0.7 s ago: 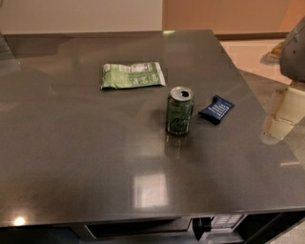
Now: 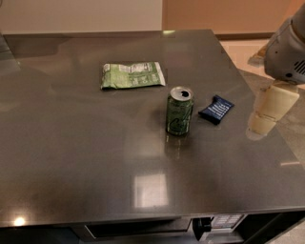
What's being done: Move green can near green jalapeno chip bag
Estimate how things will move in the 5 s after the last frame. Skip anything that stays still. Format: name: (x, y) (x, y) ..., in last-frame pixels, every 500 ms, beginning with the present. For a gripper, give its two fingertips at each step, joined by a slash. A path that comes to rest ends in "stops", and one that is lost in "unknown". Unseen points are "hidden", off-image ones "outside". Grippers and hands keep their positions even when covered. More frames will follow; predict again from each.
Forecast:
green soda can: (180, 111) (180, 111) (180, 111) (180, 111) (179, 111) (179, 111) (176, 108) (170, 102) (161, 92) (153, 85) (149, 83)
robot gripper: (253, 136)/(250, 62) (232, 133)/(231, 66) (211, 130)/(212, 69) (194, 127)/(197, 74) (187, 124)/(189, 81) (179, 120)/(180, 89) (173, 115)/(174, 90) (166, 108)/(168, 85) (156, 97)/(159, 76) (148, 89)/(151, 70) (144, 87)/(147, 68)

